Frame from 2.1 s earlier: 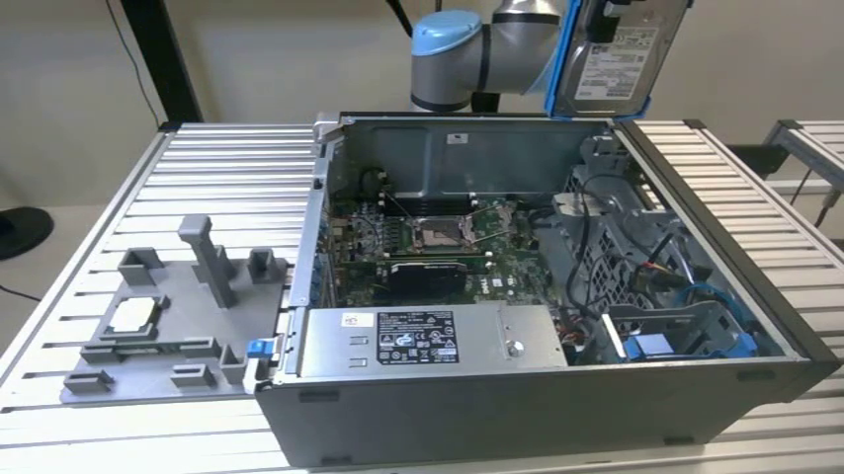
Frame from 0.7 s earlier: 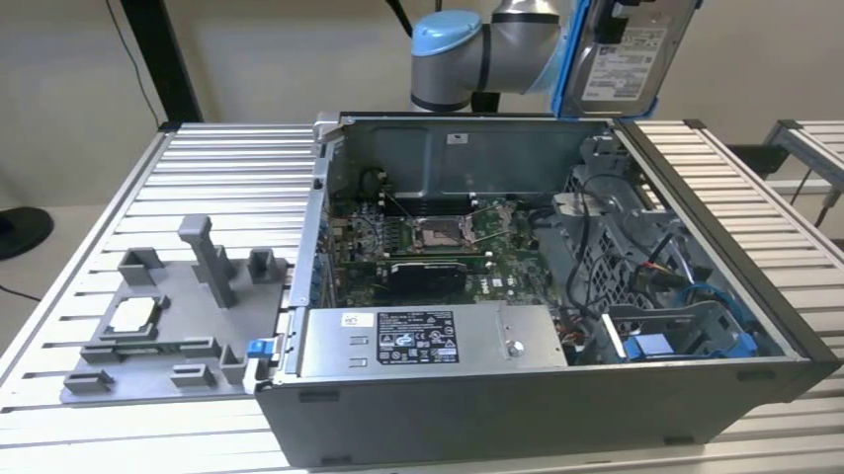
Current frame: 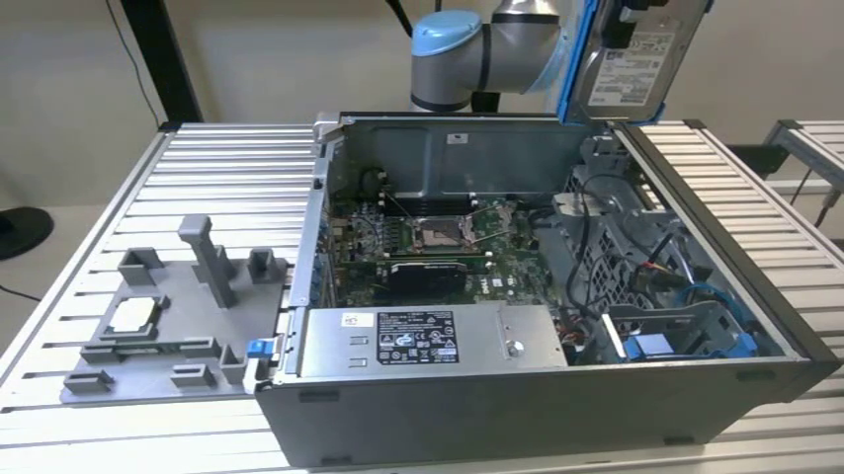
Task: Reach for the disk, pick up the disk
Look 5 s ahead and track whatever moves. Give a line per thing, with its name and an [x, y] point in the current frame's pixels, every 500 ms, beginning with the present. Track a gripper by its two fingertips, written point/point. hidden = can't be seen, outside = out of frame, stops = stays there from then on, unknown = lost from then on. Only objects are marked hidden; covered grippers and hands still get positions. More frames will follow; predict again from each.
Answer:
hard disk in blue caddy: [632, 50] [635, 52] [639, 54] [644, 56] [650, 58] [657, 60] [663, 62] [672, 65] [679, 68] [686, 72] [692, 75]
gripper: [617, 36]/[617, 36] [621, 38]/[621, 38] [623, 40]/[623, 40] [628, 42]/[628, 42] [635, 44]/[635, 44] [641, 47]/[641, 47] [648, 50]/[648, 50] [654, 54]/[654, 54] [662, 58]/[662, 58] [669, 61]/[669, 61] [675, 65]/[675, 65]

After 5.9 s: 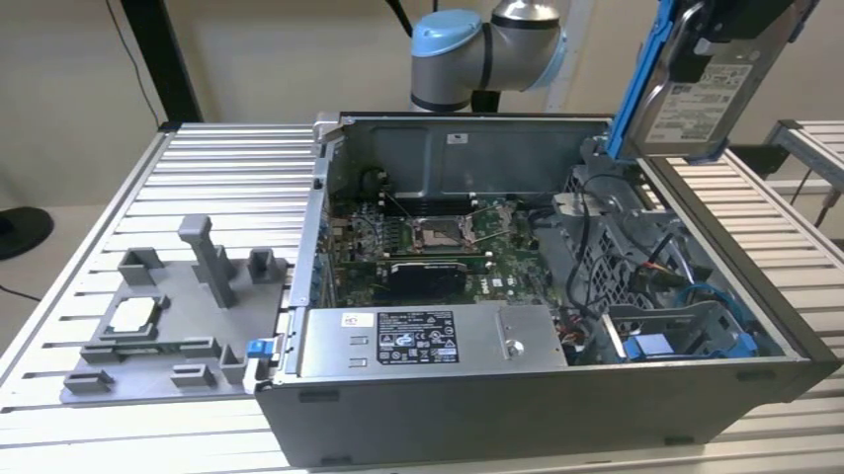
hard disk in blue caddy: [704, 80] [711, 85] [720, 92] [732, 100] [742, 113] [745, 124] [740, 131] [746, 144] [756, 159] [766, 176] [770, 188]
gripper: [686, 71]/[686, 71] [692, 74]/[692, 74] [699, 79]/[699, 79] [712, 90]/[712, 90] [725, 105]/[725, 105] [724, 116]/[724, 116] [718, 124]/[718, 124] [727, 137]/[727, 137] [740, 153]/[740, 153] [750, 170]/[750, 170] [756, 183]/[756, 183]

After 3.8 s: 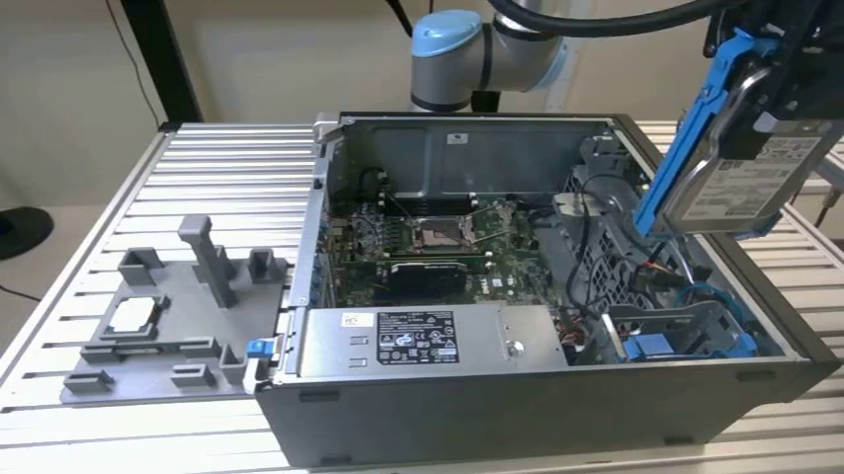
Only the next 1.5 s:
hard disk in blue caddy: [752, 153] [762, 169] [769, 183] [771, 194]
gripper: [734, 147]/[734, 147] [747, 165]/[747, 165] [754, 178]/[754, 178] [755, 184]/[755, 184]

